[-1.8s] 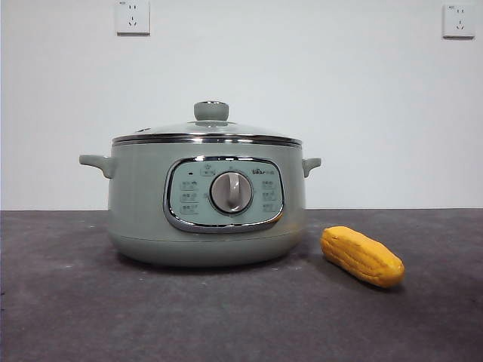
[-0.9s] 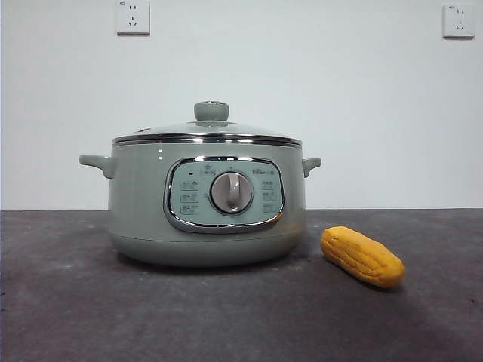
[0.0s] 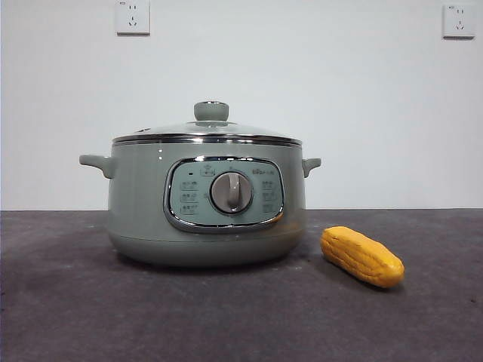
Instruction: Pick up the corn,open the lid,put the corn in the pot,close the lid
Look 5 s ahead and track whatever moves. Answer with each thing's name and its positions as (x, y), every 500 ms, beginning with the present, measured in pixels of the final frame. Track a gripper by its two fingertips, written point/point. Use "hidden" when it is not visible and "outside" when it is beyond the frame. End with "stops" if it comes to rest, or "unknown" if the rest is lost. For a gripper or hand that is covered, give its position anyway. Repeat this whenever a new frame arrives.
yellow corn cob: (362, 256) (362, 256) (362, 256) (362, 256) (368, 256) (378, 246) (432, 25) (460, 7) (478, 1) hidden hidden
glass pot lid with knob: (208, 128) (208, 128) (208, 128) (208, 128) (208, 128) (208, 128) (208, 128) (208, 128) (208, 128) (207, 127) (203, 113)
left gripper: outside outside outside outside outside outside (133, 22)/(162, 0) (167, 78)/(206, 65) (192, 119)/(236, 113) (198, 116)/(228, 114) (192, 97)/(225, 95)
right gripper: outside outside (400, 87)/(472, 131) (336, 205)/(409, 218) (351, 248)/(393, 246) (365, 242)/(394, 237) (425, 12)/(448, 10) outside outside outside outside

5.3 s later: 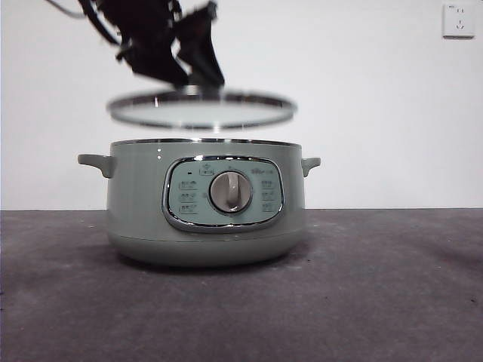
yellow corn cob: hidden (365, 6) (229, 40) hidden hidden hidden hidden hidden hidden hidden hidden
glass pot lid with knob: (202, 106) (98, 1) hidden hidden hidden hidden (143, 15) (182, 70) (205, 110) (207, 125) (206, 127)
left gripper: (189, 86)/(223, 85) outside outside outside outside outside outside (193, 77)/(226, 77) (195, 94)/(227, 93) (197, 118)/(228, 116) (195, 119)/(226, 117)
right gripper: outside outside (225, 35)/(247, 42) (207, 136)/(230, 140) (202, 179)/(242, 183) (217, 78)/(266, 89) outside outside outside outside outside

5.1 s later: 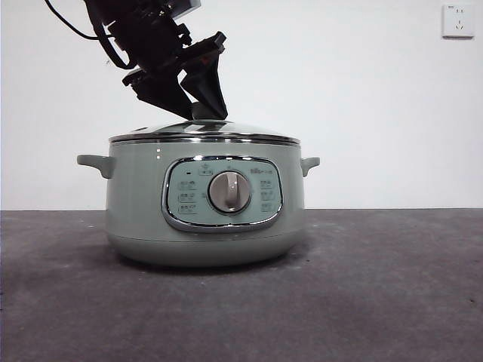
left gripper: (195, 119)/(226, 118) (173, 60)/(214, 39) outside outside outside outside outside outside outside outside outside

